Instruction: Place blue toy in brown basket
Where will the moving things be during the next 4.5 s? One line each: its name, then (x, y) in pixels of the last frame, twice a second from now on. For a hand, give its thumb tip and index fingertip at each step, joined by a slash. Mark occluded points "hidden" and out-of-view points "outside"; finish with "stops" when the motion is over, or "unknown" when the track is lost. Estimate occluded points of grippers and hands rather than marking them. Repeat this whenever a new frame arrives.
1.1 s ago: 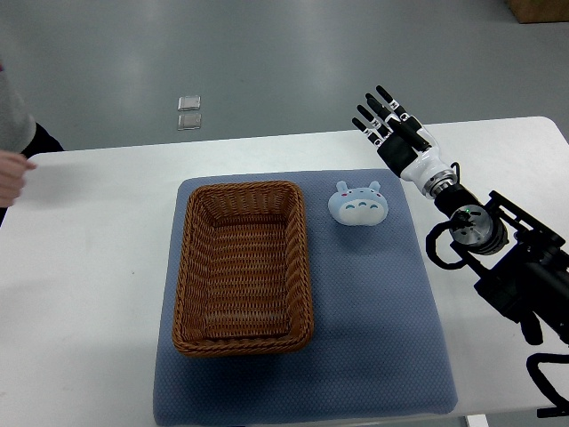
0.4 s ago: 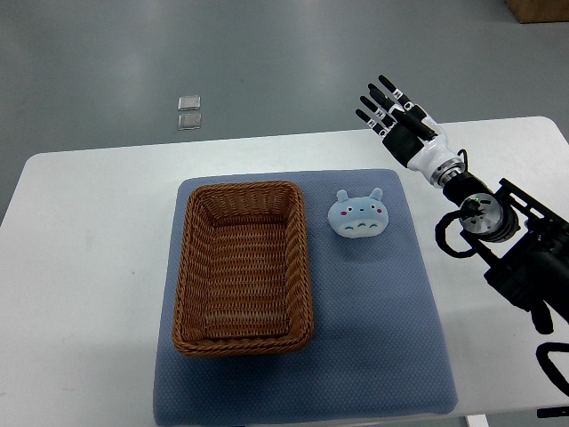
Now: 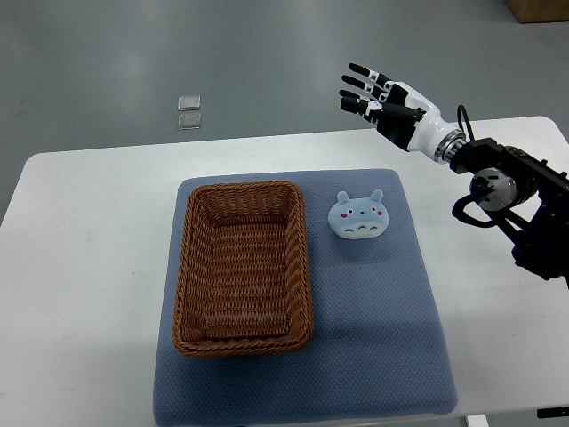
blue plush toy: (358, 216) (358, 216) (358, 216) (358, 216) (357, 218) (325, 220) (272, 219) (228, 225) (222, 257) (220, 264)
black and white robot hand: (343, 105)/(350, 66) (353, 187)/(316, 135) (349, 220)/(318, 171) (360, 232)/(333, 185) (350, 228)/(334, 194) (315, 224)/(306, 196) (262, 223)/(253, 193) (220, 230)/(207, 196) (220, 270)/(191, 227) (234, 234)/(200, 182)

